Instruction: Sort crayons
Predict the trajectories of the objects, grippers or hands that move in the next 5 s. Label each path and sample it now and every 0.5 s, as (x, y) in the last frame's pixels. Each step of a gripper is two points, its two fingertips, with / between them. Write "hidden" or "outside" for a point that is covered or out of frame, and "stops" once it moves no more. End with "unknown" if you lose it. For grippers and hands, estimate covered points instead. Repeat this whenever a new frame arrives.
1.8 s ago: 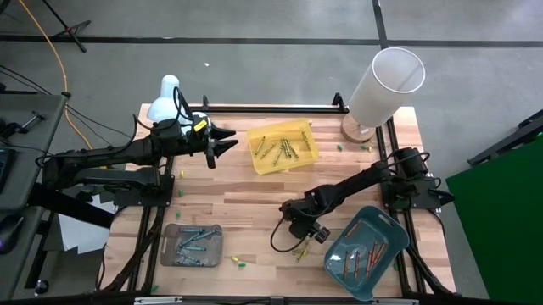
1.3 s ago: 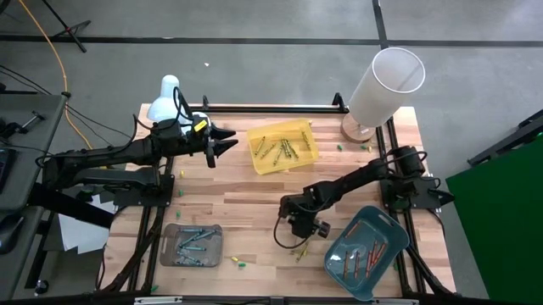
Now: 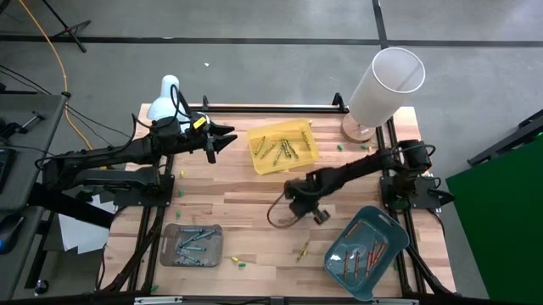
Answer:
yellow crayon: (299, 211) (292, 180) (285, 148) (281, 129) (281, 129) (281, 129) (281, 129) (280, 123) (286, 129) (293, 142) (294, 143)
robot's right gripper: (301, 210)/(301, 210) (326, 189)/(326, 189) (291, 147)/(291, 147) (283, 137)/(283, 137) (283, 138)/(283, 138) (283, 135)/(283, 135) (284, 133)/(284, 133) (284, 130)/(284, 130) (295, 136)/(295, 136) (298, 142)/(298, 142) (297, 143)/(299, 142)

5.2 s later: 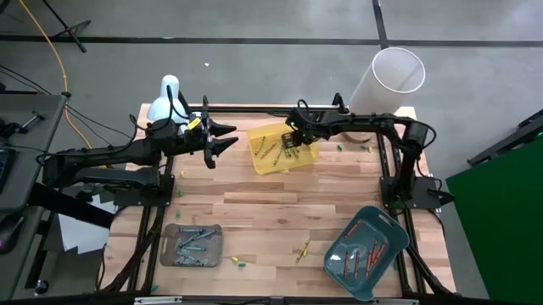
yellow crayon: (303, 252) (303, 252) (303, 252) (303, 252) (303, 252) (303, 252) (303, 252) (302, 251) (301, 251) (300, 250) (295, 234)
robot's right gripper: (295, 141)/(301, 139) (292, 134)/(298, 128) (291, 164)/(293, 155) (290, 172)/(291, 161) (309, 215)/(300, 207) (309, 232)/(299, 226) (314, 244)/(304, 240) (315, 244)/(305, 239) (310, 249)/(300, 244) (303, 246)/(301, 244) (300, 235)/(300, 235)

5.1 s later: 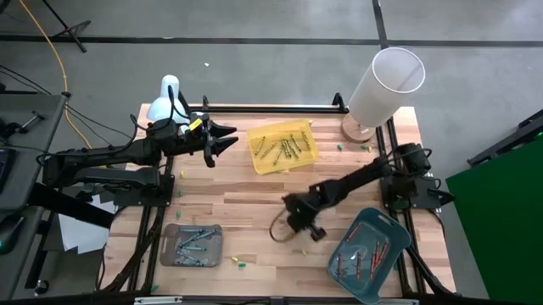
yellow crayon: (294, 230) (304, 195) (286, 154) (275, 129) (274, 127) (273, 128) (271, 130) (268, 134) (266, 148) stops
robot's left gripper: (237, 130)/(238, 138) (235, 125)/(238, 133) (233, 119)/(236, 127) (236, 124)/(237, 134) (237, 125)/(238, 135) stops
robot's right gripper: (297, 227)/(297, 227) (306, 201)/(306, 201) (288, 169)/(288, 169) (275, 134)/(275, 134) (275, 131)/(275, 131) (276, 125)/(276, 125) (276, 112)/(276, 112) (269, 121)/(269, 121) (272, 145)/(272, 145) (280, 147)/(280, 147) (272, 152)/(272, 152)

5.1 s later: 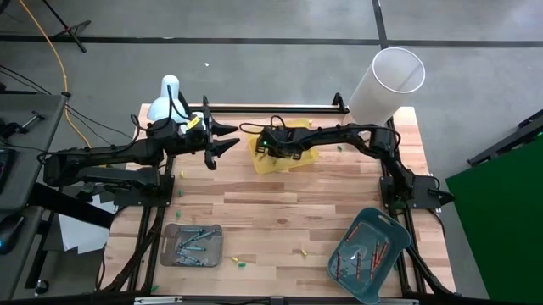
robot's left gripper: (239, 129)/(240, 139) (239, 130)/(240, 140) (239, 130)/(240, 140) (239, 130)/(240, 140) (235, 128)/(236, 138) (235, 132)/(235, 140) (234, 134)/(233, 141) (210, 153)/(209, 153) stops
robot's right gripper: (273, 151)/(273, 151) (276, 149)/(276, 149) (272, 149)/(277, 150) (269, 137)/(278, 136) (292, 128)/(299, 122) (304, 153)/(307, 147) (306, 150)/(307, 143) (308, 140)/(309, 138) (322, 157)/(322, 157) (344, 166)/(344, 166) (342, 180)/(342, 180)

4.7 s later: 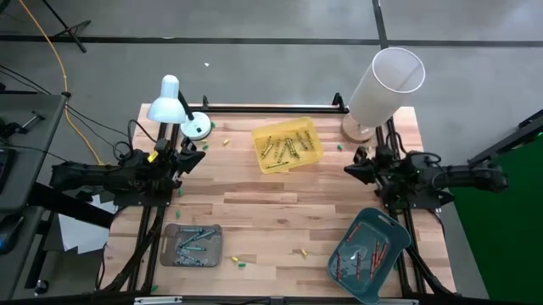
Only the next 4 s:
robot's left gripper: (206, 154)/(206, 154) (207, 155)/(207, 155) (216, 170)/(216, 170) stops
robot's right gripper: (344, 168)/(344, 168) (338, 182)/(338, 182) (335, 190)/(335, 190) (343, 182)/(343, 182) stops

